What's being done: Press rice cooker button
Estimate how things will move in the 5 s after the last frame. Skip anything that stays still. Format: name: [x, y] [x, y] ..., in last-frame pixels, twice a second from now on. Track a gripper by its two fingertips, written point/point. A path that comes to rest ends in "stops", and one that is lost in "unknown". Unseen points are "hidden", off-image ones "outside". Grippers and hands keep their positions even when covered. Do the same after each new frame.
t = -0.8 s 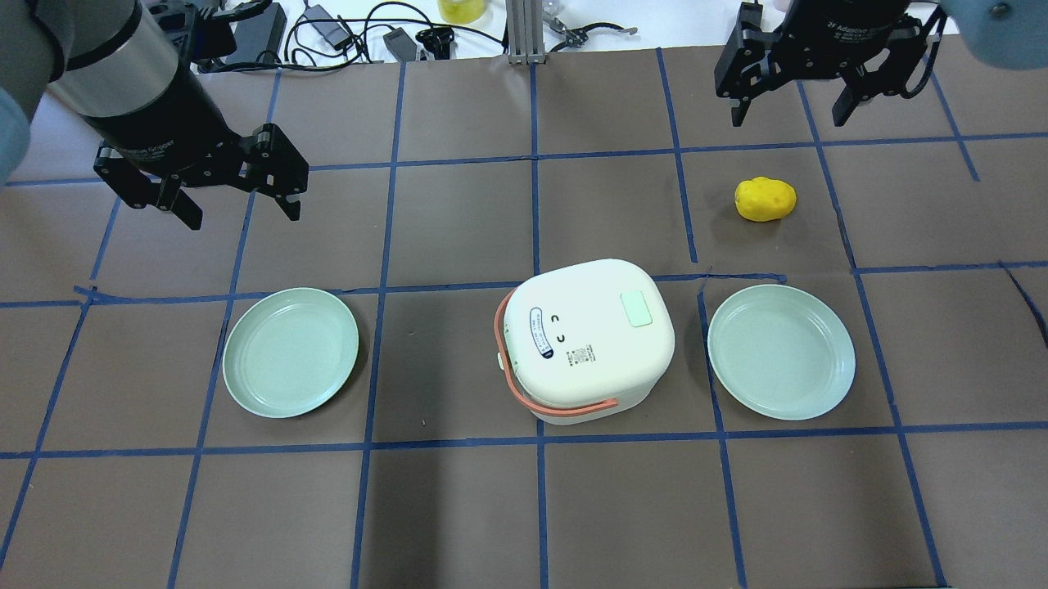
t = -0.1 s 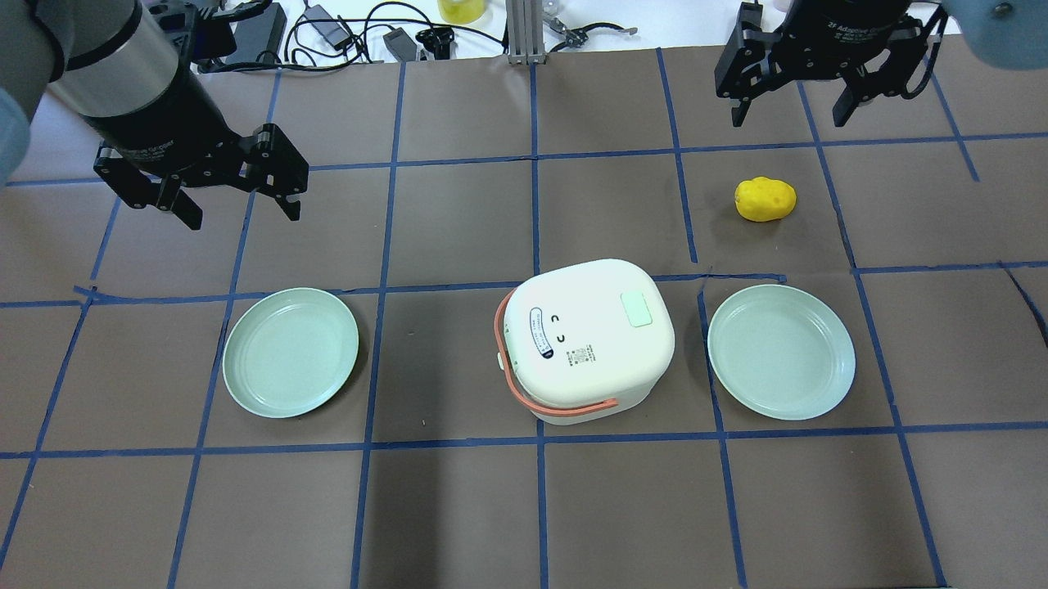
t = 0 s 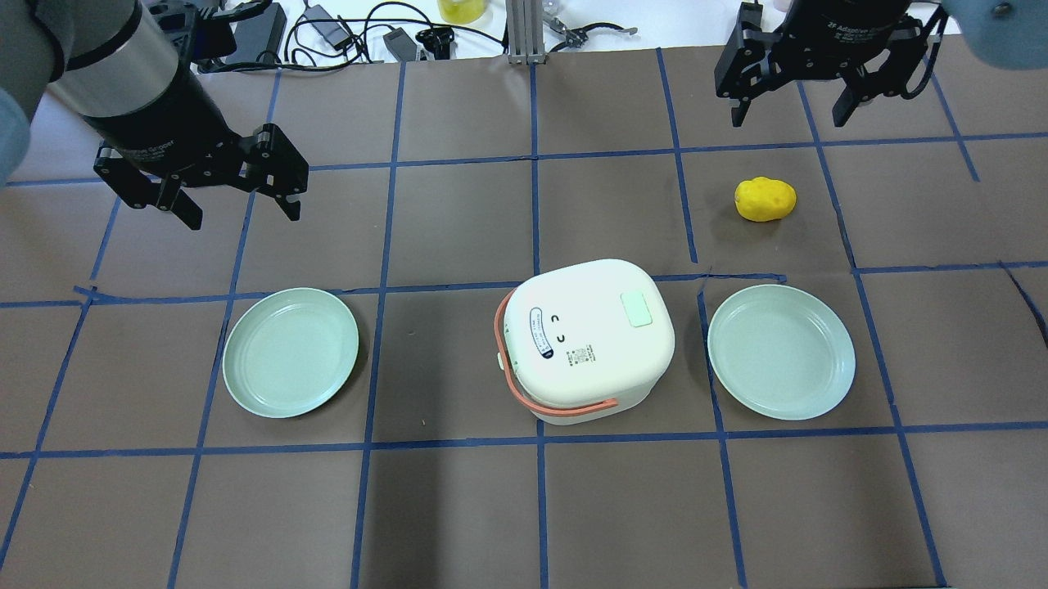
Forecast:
white rice cooker lid: [588, 332] [588, 332] [588, 332] [588, 332] [588, 332] [588, 332] [589, 329] [552, 318] [521, 313] stops
robot's right gripper: [740, 118]/[834, 118] [742, 118]/[836, 118] [742, 120]/[835, 120] [716, 187]/[759, 187] [670, 276]/[675, 275] [645, 306]/[650, 305] [641, 298]/[649, 298] [656, 215]/[726, 214] [751, 125]/[844, 125] [765, 117]/[859, 117] [757, 118]/[851, 118]

